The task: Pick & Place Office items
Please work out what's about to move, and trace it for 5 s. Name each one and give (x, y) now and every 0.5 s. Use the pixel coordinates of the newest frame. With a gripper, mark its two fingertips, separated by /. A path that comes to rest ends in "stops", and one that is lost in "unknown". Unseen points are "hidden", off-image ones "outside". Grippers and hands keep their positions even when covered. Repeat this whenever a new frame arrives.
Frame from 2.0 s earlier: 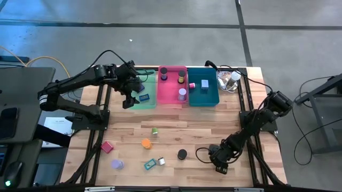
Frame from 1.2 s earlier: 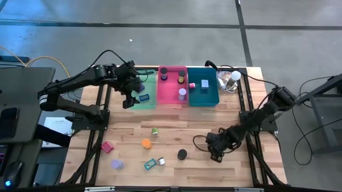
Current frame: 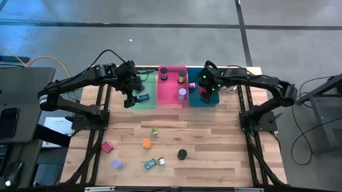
robot's left gripper: (141, 90)/(141, 101) (141, 90)/(141, 101) (141, 90)/(141, 101) (141, 90)/(141, 101) (142, 89)/(143, 100) (147, 86)/(150, 95) (152, 84)/(154, 95) (154, 85)/(155, 97) (154, 86)/(155, 97) (156, 86)/(157, 97) (168, 90)/(166, 100)
robot's right gripper: (202, 96)/(204, 90) (201, 94)/(204, 89) (200, 95)/(204, 90) (195, 96)/(199, 90) (194, 96)/(201, 87) (188, 94)/(194, 85) (179, 99)/(181, 88) (175, 101)/(177, 89) (169, 103)/(171, 92) (169, 104)/(171, 92) (169, 108)/(170, 94)

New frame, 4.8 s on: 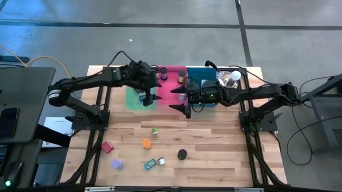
robot's left gripper: (162, 87)/(162, 98) (160, 99)/(157, 109) (133, 123)/(131, 134) (127, 131)/(124, 141) (136, 139)/(132, 148) (139, 137)/(135, 145) (142, 137)/(138, 146) (144, 137)/(139, 149) (146, 137)/(140, 148) (150, 137)/(143, 148) (150, 137)/(144, 147)
robot's right gripper: (169, 105)/(170, 92) (170, 117)/(170, 102) (171, 122)/(171, 108) (173, 128)/(170, 116) (173, 128)/(170, 116) (173, 129)/(171, 117) stops

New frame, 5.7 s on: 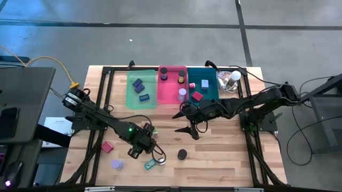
orange round stamp: hidden hidden hidden (163, 95) (166, 85) (166, 83) hidden (164, 84) stops
robot's left gripper: (150, 139)/(145, 147) (150, 140)/(146, 146) (151, 126)/(148, 133) (161, 89)/(161, 96) (165, 80)/(167, 85) (163, 80)/(165, 85) (162, 79)/(165, 86) (163, 73)/(166, 80) (143, 93)/(144, 101) (131, 111)/(133, 120) (131, 112)/(132, 122)
robot's right gripper: (174, 130)/(172, 119) (175, 131)/(173, 120) (178, 138)/(177, 126) (180, 142)/(180, 130) stops

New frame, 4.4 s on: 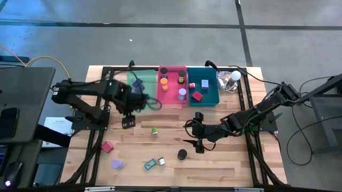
pink rectangular stamp: (107, 147) (107, 147) (107, 147) (107, 147) hidden hidden hidden hidden (107, 147) (110, 145) (126, 139)
robot's left gripper: (131, 110)/(133, 119) (131, 112)/(132, 122) (124, 112)/(126, 126) (116, 129)/(110, 142) (113, 139)/(107, 153) (109, 141)/(104, 155) (109, 140)/(104, 153) (107, 140)/(102, 153) (108, 142)/(105, 149) (110, 143)/(108, 150) (124, 137)/(121, 143)

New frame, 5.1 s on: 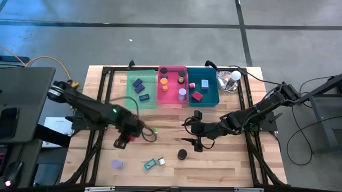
pink rectangular stamp: (129, 138) (157, 131) (158, 145) (157, 145) (160, 140) (163, 136) (166, 133) (166, 133) (169, 133) (176, 131) (191, 114)
robot's left gripper: (132, 135)/(129, 141) (163, 130)/(157, 138) (167, 142)/(161, 148) (161, 146)/(158, 151) (164, 141)/(161, 146) (168, 135)/(165, 141) (171, 130)/(168, 136) (171, 130)/(168, 136) (172, 129)/(168, 137) (174, 123)/(171, 135) (166, 107)/(163, 121)
robot's right gripper: (181, 138)/(181, 126) (179, 143)/(178, 130) (177, 146)/(175, 132) (178, 148)/(174, 133) (170, 144)/(165, 130) (170, 143)/(165, 130) (169, 144)/(163, 131) (167, 139)/(165, 134) (167, 139)/(165, 135) (168, 140)/(166, 135) (187, 116)/(189, 111)

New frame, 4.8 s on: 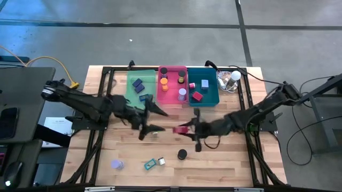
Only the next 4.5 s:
pink rectangular stamp: (181, 130) (206, 92) hidden hidden hidden (199, 82) stops
robot's left gripper: (169, 115)/(166, 128) (163, 104)/(161, 117) (156, 112)/(153, 123) (154, 115)/(152, 126) (155, 117)/(153, 127) (153, 121)/(151, 130) (150, 132)/(146, 142) (145, 140)/(141, 150) (144, 138)/(141, 148) (146, 135)/(144, 145)
robot's right gripper: (176, 133)/(176, 128) (203, 94)/(206, 91) (206, 83)/(209, 80) (198, 83)/(201, 81) (196, 85)/(203, 78) (195, 82)/(203, 74) (193, 106)/(198, 95) (186, 123)/(188, 110) (187, 138)/(185, 125) (187, 153)/(183, 139)

